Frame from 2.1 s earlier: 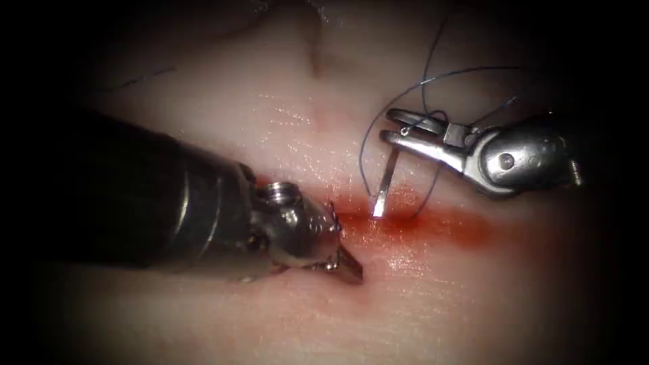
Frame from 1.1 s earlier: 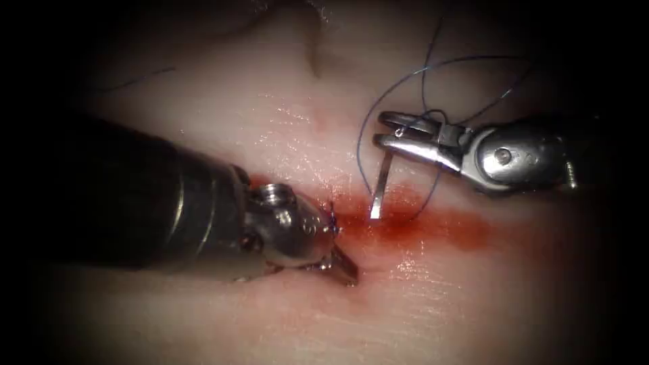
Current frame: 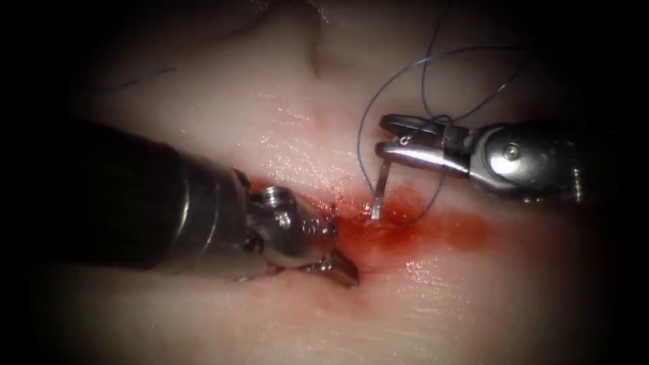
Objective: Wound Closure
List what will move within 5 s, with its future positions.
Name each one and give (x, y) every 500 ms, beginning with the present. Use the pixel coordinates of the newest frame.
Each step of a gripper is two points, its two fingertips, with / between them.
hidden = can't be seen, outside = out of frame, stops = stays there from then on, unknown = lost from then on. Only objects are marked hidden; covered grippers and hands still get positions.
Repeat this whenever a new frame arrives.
curved metal suture needle: (381, 191) (378, 191) (373, 195) (371, 226) (373, 264) (376, 273) (377, 258) (378, 241) (381, 241) (383, 241) (388, 279)
long blue suture thread: (436, 106) (434, 104) (434, 104) (434, 108) (434, 113) (433, 114) (432, 113) (431, 112) (429, 112) (428, 113) (424, 119)
left gripper: (338, 234)/(357, 285) (337, 234)/(357, 285) (335, 235)/(356, 287) (332, 235)/(353, 286) (330, 235)/(350, 285) (326, 238)/(343, 282) (343, 246)/(349, 301) (368, 255)/(365, 316) (400, 258)/(399, 299) (432, 261)/(433, 283) (434, 297)/(438, 321)
right gripper: (381, 122)/(376, 149) (377, 109)/(370, 138) (367, 113)/(361, 140) (357, 149)/(352, 172) (350, 200)/(348, 215) (350, 213)/(347, 254) (392, 246)/(393, 299) (433, 278)/(439, 336) stops

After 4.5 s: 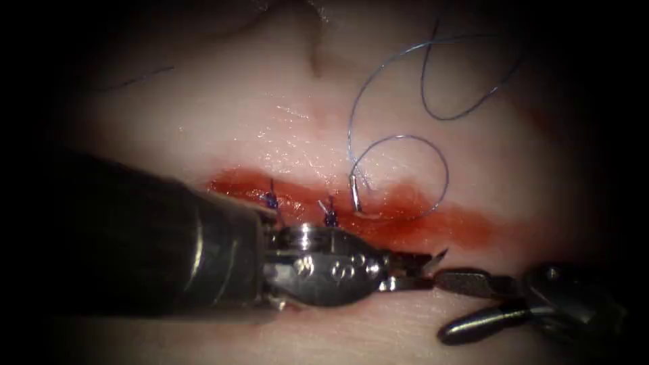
curved metal suture needle: (383, 241) (388, 279) (389, 306) (364, 276) (270, 175) (259, 163) (269, 175) (257, 182) (199, 157) (158, 132) (147, 123)
long blue suture thread: (428, 113) (424, 119) (421, 123) (420, 119) (416, 137) (420, 144) (424, 148) (411, 166) (391, 162) (383, 150) (381, 144)
left gripper: (432, 261)/(433, 283) (434, 297)/(438, 321) (435, 323)/(441, 350) (414, 299)/(415, 333) (323, 207)/(323, 246) (322, 199)/(320, 241) (330, 214)/(326, 260) (310, 220)/(308, 265) (243, 191)/(242, 232) (198, 164)/(197, 202) (186, 153)/(185, 191)
right gripper: (434, 279)/(439, 336) (432, 280)/(437, 336) (431, 280)/(436, 337) (432, 269)/(433, 333) (401, 238)/(393, 309) (362, 209)/(344, 273) (367, 228)/(359, 255) (350, 314)/(348, 319) (338, 325)/(339, 330) (360, 272)/(352, 305) (382, 239)/(363, 296)

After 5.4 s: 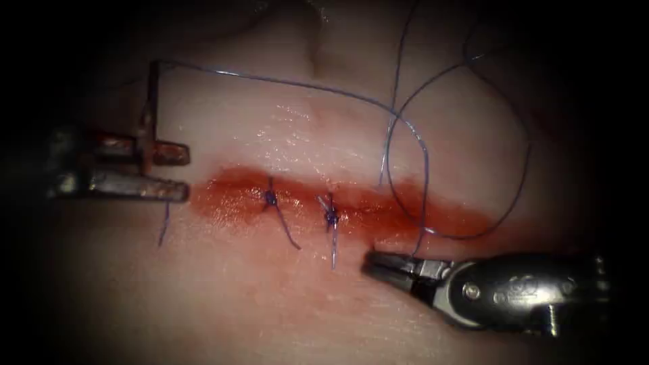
curved metal suture needle: (149, 125) (139, 119) (121, 107) (111, 100) stops
long blue suture thread: (385, 132) (360, 190) (353, 216) (352, 230) (347, 237) (342, 234) (306, 215) (275, 188) (290, 193) (320, 209) (323, 190)
left gripper: (189, 155)/(188, 193) (176, 147)/(176, 183) (157, 133)/(157, 166) (145, 124)/(145, 156) stops
right gripper: (366, 258)/(364, 268) outside outside (436, 291)/(428, 364) (414, 285)/(408, 339) (376, 274)/(374, 297) (351, 321)/(350, 331) outside outside (438, 276)/(425, 351) (390, 269)/(386, 297)

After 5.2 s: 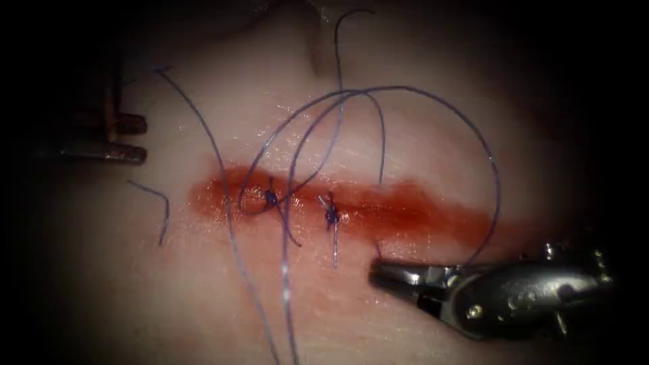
curved metal suture needle: (113, 100) (112, 100) (110, 100) (107, 99) (88, 88) (63, 75) (67, 79) (80, 91) (93, 102) (97, 156) (105, 164)
long blue suture thread: (324, 182) (314, 198) (264, 233) (289, 237) (330, 187) (341, 152) (344, 158) (331, 178) (317, 199) (274, 227) (320, 225)
left gripper: (146, 125)/(145, 156) (145, 124)/(144, 155) (143, 124)/(143, 155) (140, 123)/(139, 154) (120, 111)/(118, 142) (90, 98)/(88, 125) (96, 102)/(95, 130) (112, 115)/(111, 145) (128, 128)/(128, 160) (129, 181)/(131, 213) (136, 190)/(137, 219)
right gripper: (371, 266)/(370, 276) (360, 321)/(360, 334) outside outside outside outside (391, 254)/(379, 319) (357, 304)/(350, 340) (323, 354)/(322, 361) outside outside

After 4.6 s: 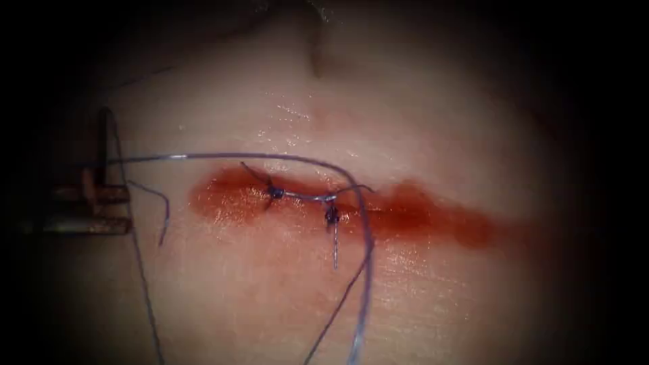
curved metal suture needle: (97, 168) (107, 163) (83, 150) (89, 153) (93, 155) (90, 157) (88, 157) (90, 158) (91, 159) (92, 163) (93, 170)
long blue suture thread: (264, 233) (335, 223) (375, 198) (367, 186) (361, 178) (364, 182) (369, 191) (360, 201) (347, 212) (347, 220) (364, 223)
left gripper: (129, 194)/(131, 225) (138, 189)/(139, 218) (110, 173)/(112, 201) (116, 177)/(117, 205) (120, 181)/(121, 208) (117, 181)/(118, 209) (116, 181)/(117, 209) (117, 182)/(118, 210) (119, 184)/(120, 211) (120, 188)/(122, 215) (121, 195)/(122, 223)
right gripper: outside outside (482, 266)/(472, 339) (424, 270)/(419, 308) (386, 279)/(385, 294) (428, 307)/(422, 348) (418, 271)/(410, 318) (392, 280)/(386, 314) (364, 304)/(362, 323) (348, 318)/(347, 328) outside

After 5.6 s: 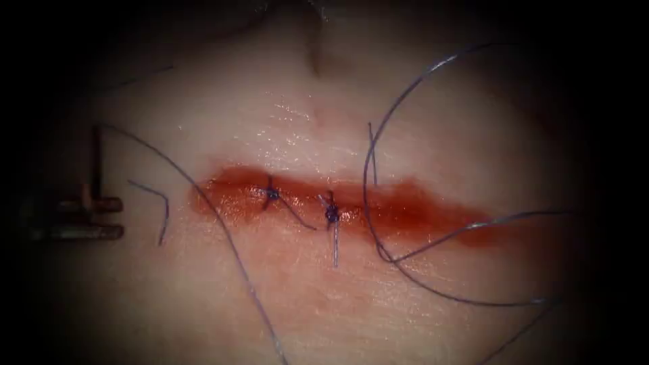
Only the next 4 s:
curved metal suture needle: (93, 178) (118, 251) (152, 264) (174, 273) (167, 280) (165, 284) stops
long blue suture thread: (385, 228) (386, 234) (391, 240) (393, 250) (382, 257) (382, 251) (385, 249) (385, 247) (388, 237)
short bent blue thread scrap: (158, 206) (153, 213) (155, 206) (163, 204) (169, 208) (169, 212) (166, 216) (164, 219) (162, 222)
left gripper: (122, 204)/(123, 232) (145, 282)/(147, 308) (181, 296)/(184, 324) (203, 308)/(206, 336) (194, 317)/(197, 344) (191, 321)/(193, 347) (188, 320)/(190, 347) stops
right gripper: outside outside outside outside (424, 84)/(409, 143) (394, 110)/(383, 169) (360, 135)/(353, 175) (370, 111)/(367, 123) (395, 45)/(392, 58)

